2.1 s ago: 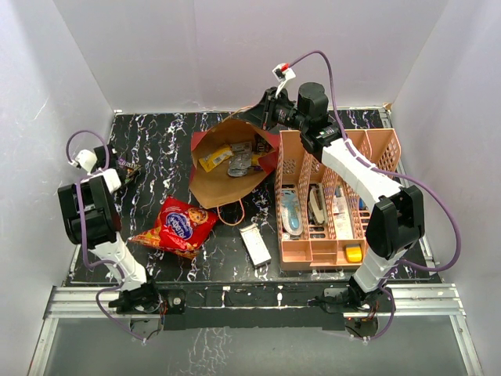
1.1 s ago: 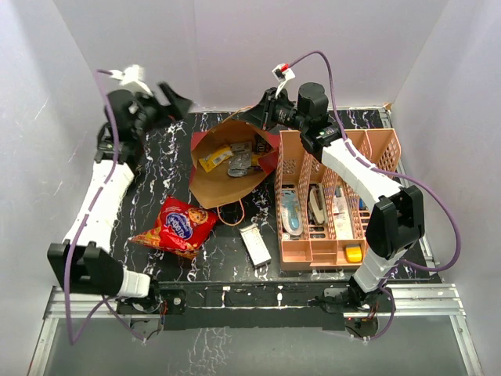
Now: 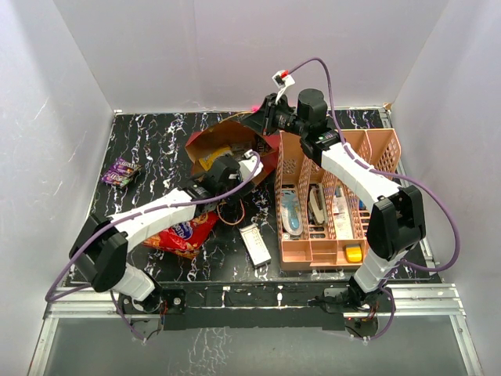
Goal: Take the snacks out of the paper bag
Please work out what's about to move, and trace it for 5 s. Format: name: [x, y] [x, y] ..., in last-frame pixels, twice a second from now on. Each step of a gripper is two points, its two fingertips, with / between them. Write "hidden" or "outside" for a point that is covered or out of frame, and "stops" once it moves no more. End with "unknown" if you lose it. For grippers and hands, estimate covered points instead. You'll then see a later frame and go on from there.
left gripper: [249, 174]/[235, 183] [244, 159]/[233, 169] [247, 153]/[238, 165] [244, 149]/[237, 159] [240, 150]/[236, 157] [238, 153]/[235, 158] [234, 157]/[231, 162] [208, 153]/[206, 158] [171, 120]/[165, 121] [129, 133]/[124, 136] [114, 163]/[110, 166]

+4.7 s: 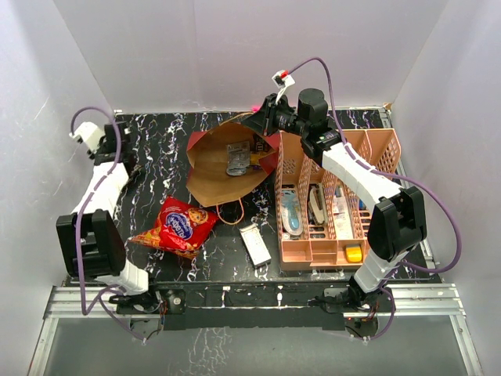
left gripper: [114, 147]/[110, 150] [115, 174]/[110, 176] [120, 184]/[109, 190] [121, 141]/[96, 138] [148, 124]/[122, 119] [196, 144]/[182, 153] [241, 163]/[237, 183] [247, 161]/[241, 177] [249, 158]/[243, 173] [249, 155]/[242, 169] [247, 155]/[242, 162]

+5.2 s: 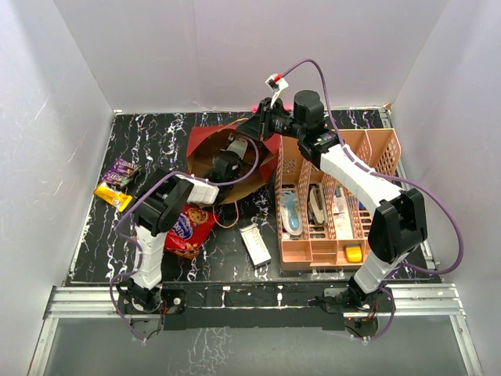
red and brown paper bag: [231, 161] [232, 164] [234, 167] [237, 170] [240, 168] [246, 156] [253, 143] [246, 143] [225, 157] stops
silver foil packet: hidden hidden hidden [242, 168] [243, 168] hidden hidden hidden hidden hidden [99, 209]
silver foil packet: hidden hidden hidden hidden hidden hidden hidden [241, 149] [207, 164] stops
yellow candy packet: hidden [250, 160] hidden hidden hidden hidden hidden [251, 137] [216, 154] stops
dark brown candy packet: hidden [258, 152] [253, 153] [245, 154] [242, 154] hidden hidden hidden [235, 144] stops
left gripper: [246, 157]/[243, 161] [239, 157]/[237, 161] [238, 162]/[235, 167] [238, 169]/[236, 173] [233, 169]/[231, 173] [215, 161]/[212, 164] [197, 152]/[193, 154] [171, 142]/[168, 144] [136, 143]/[132, 146] [111, 173]/[106, 175] [117, 193]/[111, 190]
right gripper: [236, 127]/[237, 130] [236, 125]/[238, 128] [235, 123]/[236, 126] [233, 121]/[234, 125] [233, 117]/[234, 120] [239, 110]/[241, 113] [246, 103]/[247, 106] [244, 107]/[245, 110] [233, 123]/[234, 126] [232, 121]/[234, 125] [229, 120]/[231, 123]

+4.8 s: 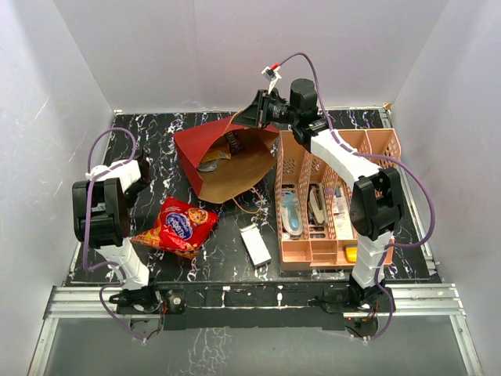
silver foil packet: [99, 209] hidden hidden hidden [103, 221] [103, 221] [103, 221] [103, 221] hidden [103, 221] [103, 221]
silver foil packet: [207, 164] [207, 166] [207, 167] hidden hidden hidden hidden hidden hidden hidden [222, 163]
dark brown candy packet: [234, 143] [238, 148] [243, 154] stops
left gripper: [105, 199]/[100, 201] [142, 181]/[131, 169] [179, 162]/[162, 138] [207, 175]/[189, 170] [226, 182]/[211, 199] [229, 168]/[220, 184] [224, 164]/[220, 176] [220, 165]/[218, 171] [219, 163]/[217, 168] [217, 163]/[215, 167] [212, 166]/[212, 170]
right gripper: [232, 120]/[233, 123] [225, 120]/[226, 123] [218, 121]/[219, 124] stops

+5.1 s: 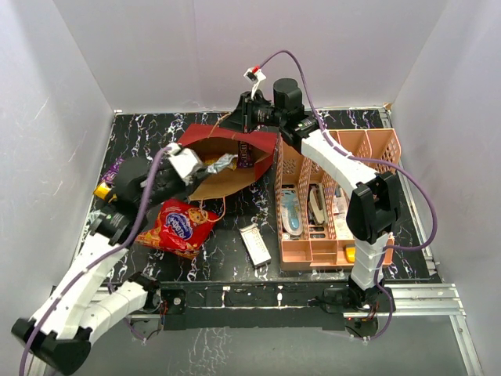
silver foil packet: [222, 163] [152, 55] [97, 149] [84, 184] [88, 184] [96, 113] [89, 140] [94, 227] [98, 239] [102, 246] [102, 247]
left gripper: [211, 167]/[211, 171] [154, 68]/[150, 68] [108, 149]/[107, 153] [96, 182]/[95, 186] [100, 181]/[99, 185] [108, 118]/[106, 121] [94, 134]/[92, 138] [98, 213]/[94, 215] [105, 214]/[93, 215] [112, 210]/[92, 212] [156, 150]/[130, 131]

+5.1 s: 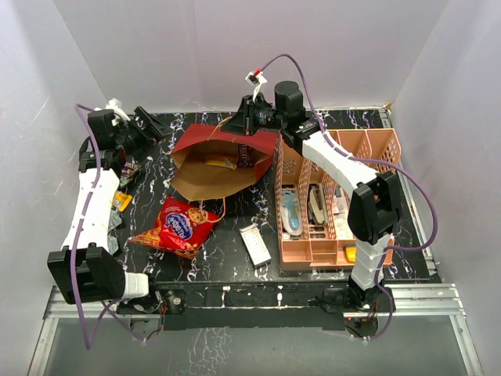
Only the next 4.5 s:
left gripper: [169, 132]/[140, 108] [232, 185]/[210, 164] [232, 189]/[216, 171] [231, 184]/[214, 184] [231, 183]/[211, 197] [236, 178]/[220, 192] [243, 162]/[235, 177] [251, 159]/[244, 175] [252, 151]/[247, 166] [250, 154]/[245, 168]

